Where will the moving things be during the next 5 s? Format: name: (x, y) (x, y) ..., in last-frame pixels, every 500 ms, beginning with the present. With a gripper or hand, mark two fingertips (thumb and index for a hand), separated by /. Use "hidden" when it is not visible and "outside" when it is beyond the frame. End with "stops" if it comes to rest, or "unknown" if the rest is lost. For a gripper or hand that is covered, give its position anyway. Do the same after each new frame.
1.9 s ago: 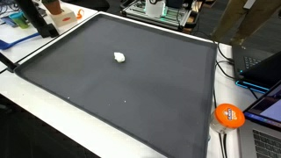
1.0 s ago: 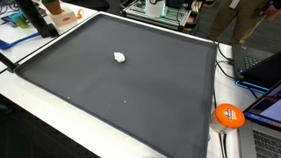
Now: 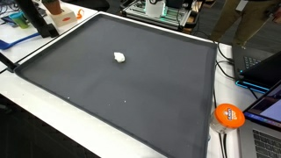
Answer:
gripper: outside outside outside outside/(120, 3) (97, 2)/(115, 9) (88, 10)/(105, 20) (79, 18)/(96, 30) (80, 29)/(96, 41) (86, 29)/(101, 39) (91, 27)/(104, 33) (90, 33)/(100, 39)

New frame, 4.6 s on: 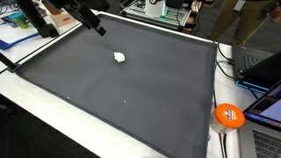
gripper: (91, 28)/(104, 34) (89, 35)/(98, 41) (88, 36)/(97, 44) (88, 42)/(98, 51) (91, 48)/(101, 57) (97, 51)/(108, 60) (102, 53)/(114, 62) (104, 52)/(115, 62) (106, 51)/(119, 60) (108, 52)/(120, 61) (104, 44)/(117, 55)

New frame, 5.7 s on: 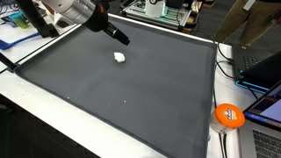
wooden roller: hidden hidden (274, 21) (274, 20) (269, 19) (269, 21) (267, 21) (269, 22) (271, 22) stops
human hand: (273, 18)/(274, 23) (270, 17)/(271, 21) (268, 16)/(269, 20) (268, 15)/(269, 19) (259, 13)/(262, 18) (263, 15)/(265, 20) stops
gripper: (114, 33)/(128, 43) (108, 33)/(123, 43) (106, 29)/(123, 37) (107, 28)/(124, 36) (107, 24)/(124, 32) (109, 14)/(125, 20) (109, 17)/(125, 23) (110, 17)/(126, 24) (109, 17)/(125, 24) (105, 23)/(121, 30) (105, 27)/(121, 33)

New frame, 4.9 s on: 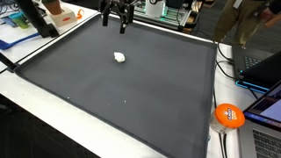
gripper: (105, 26)/(121, 33) (104, 26)/(120, 32) (102, 26)/(119, 32) (103, 31)/(121, 37) (111, 38)/(128, 44) (106, 39)/(124, 44) (107, 46)/(124, 50) (108, 48)/(125, 52) (109, 49)/(128, 51) (109, 52)/(128, 54) (110, 52)/(129, 54)

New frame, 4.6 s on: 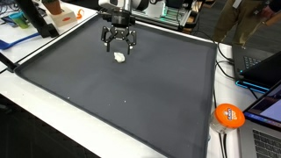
human hand: (261, 12)/(263, 17) (261, 12)/(263, 17) (262, 14)/(264, 18) (263, 15)/(265, 20) (264, 17)/(266, 22) (266, 18)/(268, 23) (268, 19)/(270, 23) (268, 19)/(269, 23) (268, 18)/(270, 23) outside outside
gripper: (109, 52)/(128, 55) (110, 51)/(129, 53) (111, 51)/(130, 53) (112, 49)/(131, 51) (119, 37)/(139, 40) (165, 41)/(187, 41) (175, 37)/(202, 35) (169, 32)/(192, 32) (176, 7)/(198, 7) outside outside

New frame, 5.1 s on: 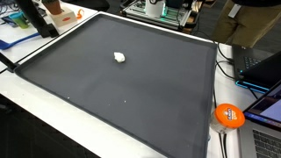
wooden roller: hidden hidden (178, 17) (177, 15) (176, 12) (174, 9) (173, 8) (171, 7) stops
human hand: outside outside (176, 4)/(173, 8) (176, 3)/(173, 8) (176, 2)/(173, 7) (176, 1)/(174, 7) (175, 1)/(172, 6) (175, 1)/(172, 6) (201, 4)/(199, 9) (228, 8)/(227, 13) (251, 11)/(250, 16)

